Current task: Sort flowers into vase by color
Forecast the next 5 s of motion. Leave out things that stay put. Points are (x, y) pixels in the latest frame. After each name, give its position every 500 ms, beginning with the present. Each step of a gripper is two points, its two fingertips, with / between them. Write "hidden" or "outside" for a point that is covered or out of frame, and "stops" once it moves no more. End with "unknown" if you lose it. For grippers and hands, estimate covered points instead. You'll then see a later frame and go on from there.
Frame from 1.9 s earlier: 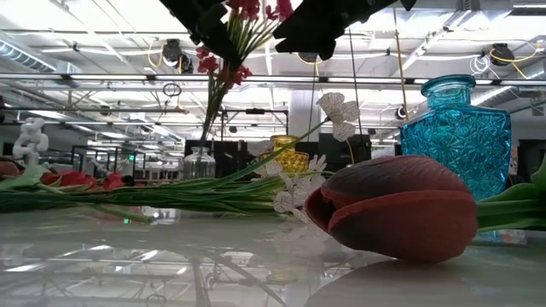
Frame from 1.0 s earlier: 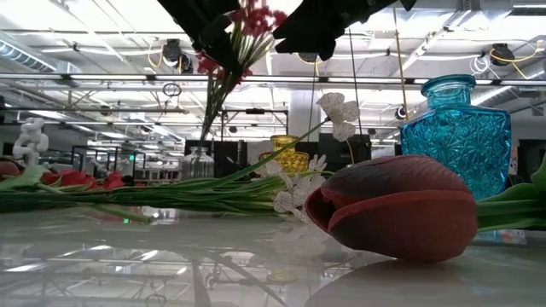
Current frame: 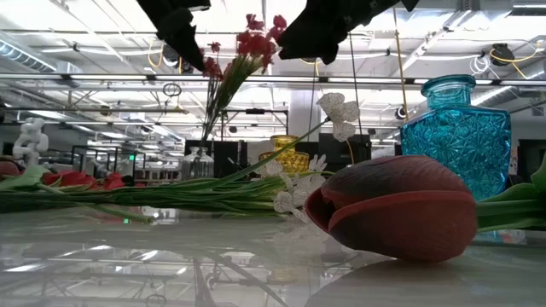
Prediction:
dark red tulip: (44, 184) (44, 184) (44, 184) (44, 184) (44, 184) (44, 184) (44, 184) (44, 184) (37, 175) (24, 159) (91, 103)
robot's left gripper: (201, 69)/(203, 70) (179, 70)/(183, 67) (191, 62)/(195, 56) (187, 64)/(190, 58) (185, 66)/(188, 60) (146, 93)/(148, 79) (101, 118)/(86, 102) (100, 180)/(56, 178) (72, 204)/(53, 207) (70, 180)/(68, 181) (145, 71)/(143, 71)
robot's right gripper: (279, 43)/(281, 56) (268, 47)/(276, 54) (268, 70)/(272, 72) (259, 77)/(260, 78) (279, 54)/(288, 64) (315, 67)/(322, 78) (323, 70)/(328, 81) (323, 59)/(327, 73) (323, 58)/(326, 72) (319, 53)/(322, 68) (309, 7)/(305, 33)

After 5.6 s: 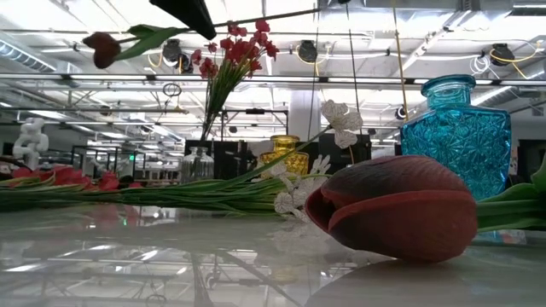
dark red tulip: (172, 36) (176, 38) (177, 40) (172, 40) (156, 21) hidden hidden hidden hidden hidden hidden
robot's left gripper: (214, 38)/(213, 38) (219, 40)/(219, 40) (219, 40)/(219, 40) (220, 30)/(217, 31) outside outside outside outside outside outside outside
robot's right gripper: outside (289, 15)/(288, 22) (291, 25)/(291, 26) (295, 23)/(295, 23) (311, 14)/(311, 14) outside outside outside outside outside outside

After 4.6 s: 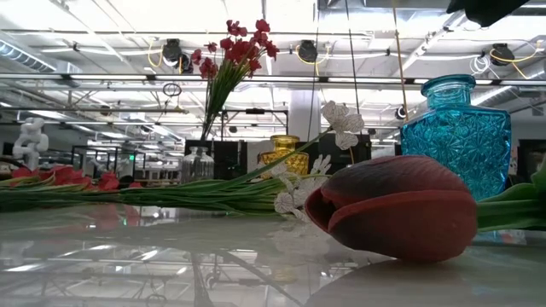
dark red tulip: hidden hidden hidden hidden hidden (427, 15) (415, 19) (400, 22) (397, 24) (394, 26) (392, 27)
robot's left gripper: outside outside outside outside outside outside outside (394, 33)/(403, 21) (321, 41)/(327, 22) (169, 69)/(172, 56) (66, 111)/(84, 106)

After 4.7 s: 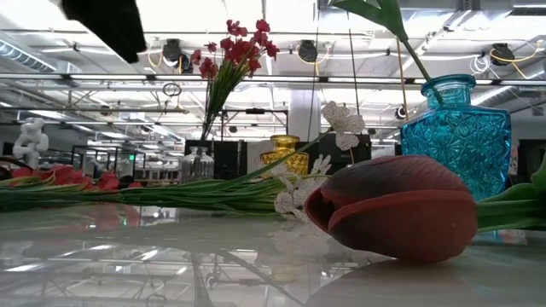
red flower bunch: (56, 181) (56, 181) (66, 181) (89, 183) (106, 161) (116, 75) (113, 14) (111, 9) hidden hidden hidden
white flower bunch: (220, 190) (220, 190) (218, 190) (213, 191) (202, 189) stops
robot's left gripper: (135, 64)/(141, 54) (33, 138)/(58, 132) outside/(27, 188) (38, 206)/(59, 207) (79, 171)/(80, 171) (123, 67)/(124, 67) outside outside outside outside outside
robot's right gripper: outside outside outside outside (368, 6)/(372, 10) (368, 95)/(370, 96) (367, 117)/(369, 118) (356, 70)/(360, 74) outside outside outside

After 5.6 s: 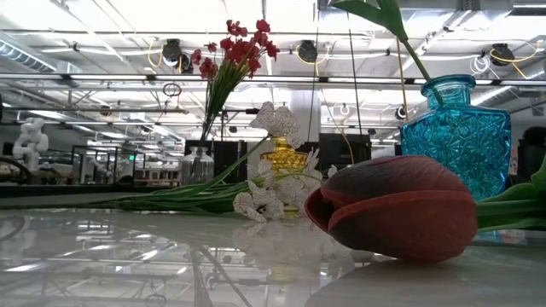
red flower bunch: hidden hidden hidden hidden hidden hidden hidden hidden (184, 30) (184, 38) (183, 46)
robot's left gripper: outside outside outside outside outside outside outside outside (188, 16)/(189, 16) (190, 48)/(190, 48) (189, 59)/(189, 58)

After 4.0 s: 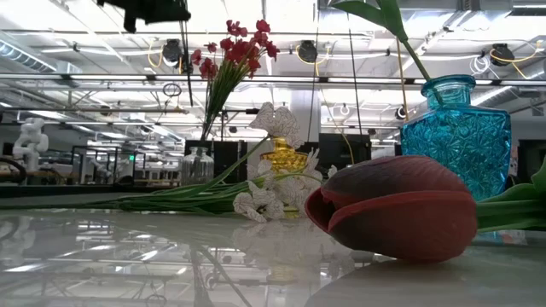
red flower bunch: (184, 30) (184, 38) (183, 46) (182, 55) (180, 68) (176, 73) (172, 74) stops
robot's left gripper: (188, 16)/(189, 16) (190, 48)/(190, 48) (189, 59)/(189, 58) (194, 74)/(195, 73) (190, 84)/(197, 81) (170, 110)/(183, 106) (153, 100)/(155, 79) (147, 55)/(126, 18) (151, 64)/(122, 27) (160, 91)/(136, 59) (167, 129)/(147, 110)
robot's right gripper: outside outside outside outside outside outside outside outside (379, 15)/(382, 19) (387, 109)/(389, 107) (379, 147)/(381, 144)

